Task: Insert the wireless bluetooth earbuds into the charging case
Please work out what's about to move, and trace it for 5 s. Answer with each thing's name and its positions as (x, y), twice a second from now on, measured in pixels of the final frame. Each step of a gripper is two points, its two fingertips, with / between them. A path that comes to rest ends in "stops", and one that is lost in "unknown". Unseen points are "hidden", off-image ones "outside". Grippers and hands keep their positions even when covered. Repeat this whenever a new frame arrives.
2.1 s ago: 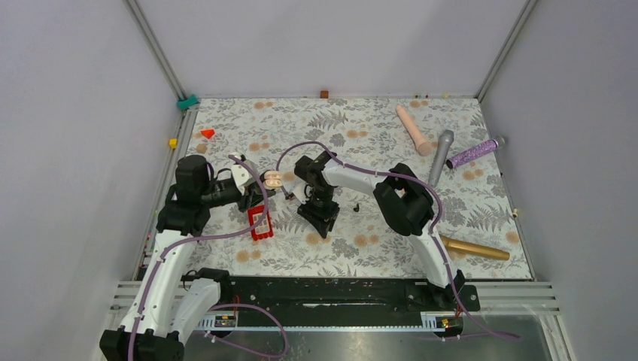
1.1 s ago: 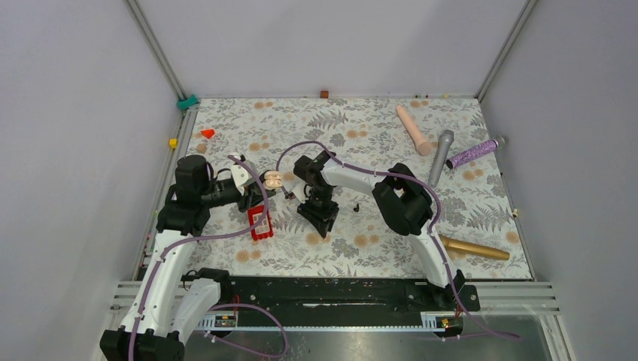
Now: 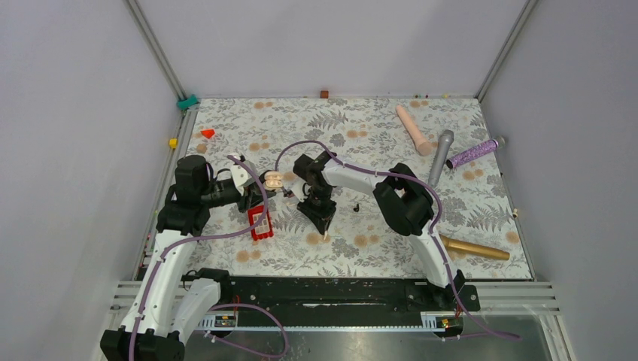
pink charging case: (273, 179) (275, 179) (291, 168) (313, 166) (322, 174) (323, 179) (321, 179) stops
first pink earbud: (325, 236) (327, 224) hidden hidden hidden hidden hidden hidden hidden hidden (318, 184)
robot's left gripper: (273, 184)/(276, 191) (275, 185)/(277, 191) (285, 177)/(287, 183) (315, 173)/(317, 178) (324, 188)/(324, 193) stops
robot's right gripper: (323, 233)/(325, 230) (325, 224)/(326, 221) (343, 183)/(345, 179) (356, 152)/(359, 148) (336, 172)/(338, 167) (332, 177)/(334, 172) (331, 180)/(333, 175) (330, 181)/(332, 176) (329, 181)/(331, 177) (326, 183)/(330, 175) (327, 184)/(338, 161)

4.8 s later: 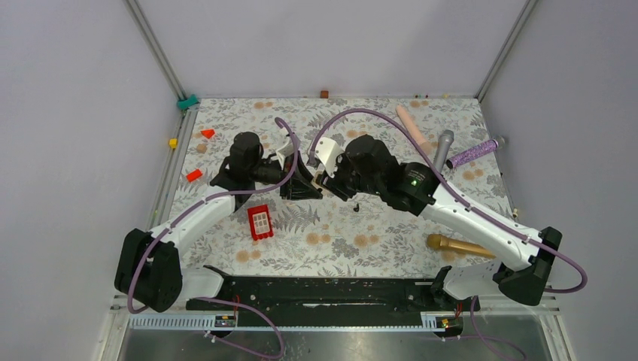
pink charging case: (319, 182) (317, 184) (316, 191) (315, 196) (314, 199) (313, 200) (312, 199) (302, 195) (280, 195) (266, 195) (264, 195)
first pink earbud: (319, 183) (317, 186) (316, 193) (315, 198) (314, 201) (313, 202) (312, 201) (302, 198) (280, 198) (266, 198) (264, 198)
robot's left gripper: (324, 189)/(323, 194) (321, 191)/(320, 197) (320, 194)/(318, 200) (318, 201)/(316, 207) (317, 204)/(315, 210) (316, 205)/(315, 211) (316, 205)/(314, 212) (298, 188)/(297, 195) (272, 195)/(273, 203) (265, 197)/(267, 205) (263, 198)/(265, 206)
robot's right gripper: (326, 185)/(333, 170) (331, 182)/(344, 155) (326, 188)/(338, 162) (326, 190)/(338, 164) (325, 193)/(335, 167) (325, 193)/(335, 168) (325, 193)/(335, 167) (331, 181)/(347, 153) (301, 183)/(315, 163) (280, 204)/(296, 195) (275, 213)/(291, 205)

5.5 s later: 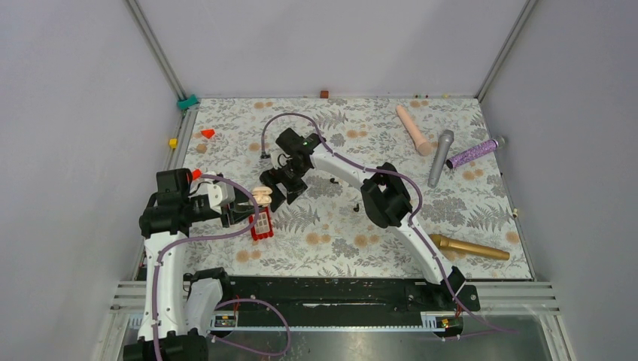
robot's right gripper: (273, 211)/(288, 203) (273, 207)/(289, 198) (279, 214)/(295, 207) (276, 221)/(291, 212) (276, 208)/(291, 196) (279, 213)/(294, 202) (278, 217)/(292, 206) (269, 226)/(283, 214) (278, 199)/(291, 190) (281, 201)/(294, 197) (278, 203)/(289, 200)

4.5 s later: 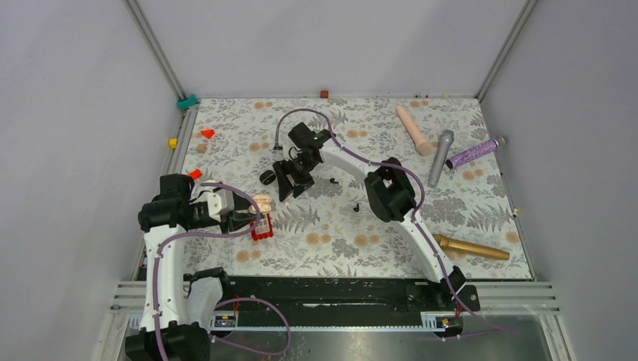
pink charging case: (262, 203) (262, 203) (262, 203) (262, 203) (262, 203) (262, 203) (262, 203) (277, 195) (302, 178) (316, 171) (319, 174)
first pink earbud: (263, 206) (263, 206) (263, 206) (263, 206) (263, 206) (263, 206) (263, 206) (278, 198) (302, 181) (316, 174) (318, 177)
robot's left gripper: (262, 206)/(264, 214) (262, 206)/(264, 214) (262, 206)/(264, 214) (262, 206)/(264, 213) (262, 206)/(263, 213) (262, 205)/(263, 213) (262, 205)/(264, 213) (277, 200)/(277, 207) (309, 176)/(311, 183) (316, 175)/(318, 181) (321, 182)/(322, 187)
robot's right gripper: (281, 201)/(294, 197) (278, 203)/(289, 200) (279, 208)/(286, 207) (279, 210)/(284, 208) (278, 212)/(284, 209) (280, 212)/(282, 211) (301, 183)/(304, 181) (339, 166)/(342, 163) (345, 163)/(348, 159) (332, 170)/(335, 166) (329, 172)/(331, 169)

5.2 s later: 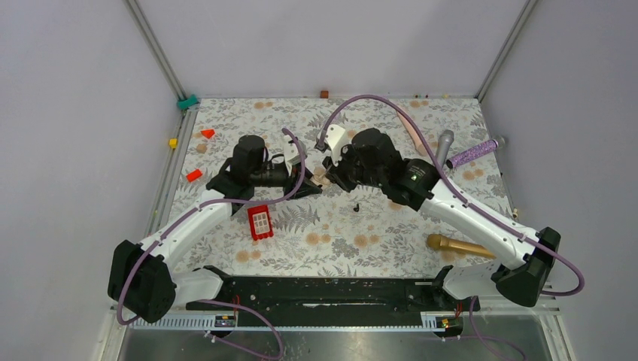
pink charging case: (319, 176) (319, 178) (318, 180) (318, 182) (316, 182) (315, 184) (314, 187) (313, 189) (314, 191) (314, 195) (313, 200)
first pink earbud: (318, 179) (318, 181) (317, 183) (317, 184) hidden hidden hidden hidden (314, 194) (313, 198) hidden
robot's left gripper: (321, 183)/(323, 189) (321, 185)/(323, 191) (321, 187)/(322, 193) (320, 187)/(322, 193) (320, 186)/(321, 192) (320, 186)/(322, 192) (320, 191)/(321, 197) (319, 194)/(320, 201) (319, 194)/(320, 201) (314, 196)/(314, 203) (315, 206)/(314, 213)
robot's right gripper: (327, 175)/(329, 171) (323, 177)/(325, 174) (322, 179)/(324, 175) (321, 181)/(323, 177) (319, 183)/(322, 178) (322, 188)/(333, 167) (324, 186)/(341, 156) (322, 189)/(338, 159) (322, 188)/(339, 158) (347, 162)/(370, 138) (328, 189)/(344, 165)

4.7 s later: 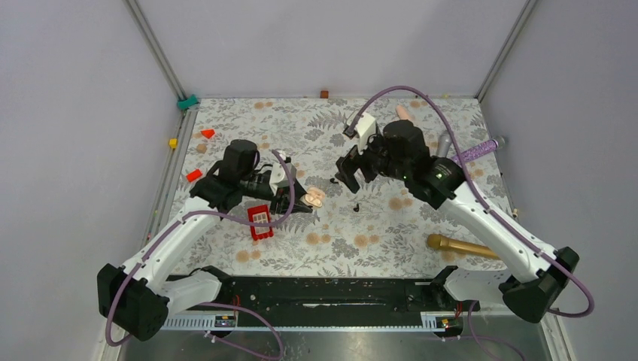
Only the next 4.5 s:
pink charging case: (313, 197) (312, 202) (313, 203) (313, 203) (313, 203) (313, 204) (313, 204) (314, 207) (350, 179) (384, 182)
robot's left gripper: (314, 202)/(313, 209) (315, 206)/(314, 213) (315, 206)/(314, 213) (316, 206)/(315, 213) (317, 206)/(316, 213) (318, 208)/(317, 214) (318, 209)/(317, 215) (321, 197)/(315, 227) (283, 164)/(292, 194) (259, 188)/(274, 214)
robot's right gripper: (336, 174)/(356, 150) (324, 197)/(336, 172) (328, 214)/(330, 184) (323, 217)/(326, 191) (317, 220)/(318, 202) (317, 216)/(318, 203) (318, 214)/(318, 206) (319, 216)/(319, 208) (337, 192)/(339, 185) (397, 188)/(401, 183)

